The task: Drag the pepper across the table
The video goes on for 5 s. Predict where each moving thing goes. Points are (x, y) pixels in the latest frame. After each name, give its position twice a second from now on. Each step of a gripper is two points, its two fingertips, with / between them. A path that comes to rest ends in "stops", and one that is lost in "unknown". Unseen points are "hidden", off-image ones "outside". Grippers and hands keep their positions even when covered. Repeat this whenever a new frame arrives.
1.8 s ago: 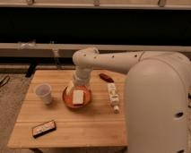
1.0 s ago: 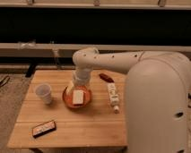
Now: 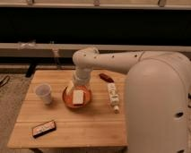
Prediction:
robot's right gripper: (86, 90)/(67, 96) (86, 90)/(67, 96) (86, 90)/(67, 96) (87, 90)/(68, 96) (93, 81)/(76, 90) (101, 71)/(86, 80) (110, 69)/(97, 77) (112, 74)/(99, 80) (116, 78)/(103, 84) (117, 81)/(104, 86) (113, 82)/(106, 85)

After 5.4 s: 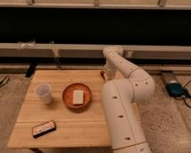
dark red pepper: (105, 78) (102, 82) (99, 87) (99, 93) (100, 99) (99, 104) (97, 109) (95, 112) (95, 113) (95, 115) (97, 113)
white-labelled plastic bottle: (113, 97) (113, 98) (114, 101) (117, 105) (120, 109) (122, 111) stops
robot's right gripper: (109, 83)/(108, 83) (106, 87)/(105, 87) (103, 93)/(103, 94) (103, 99)/(102, 99) (105, 104)/(104, 105) (103, 111)/(102, 111) (102, 116)/(101, 116) (101, 117)/(98, 120) (104, 113)/(94, 125) (105, 109)/(94, 122) (106, 101)/(96, 113)

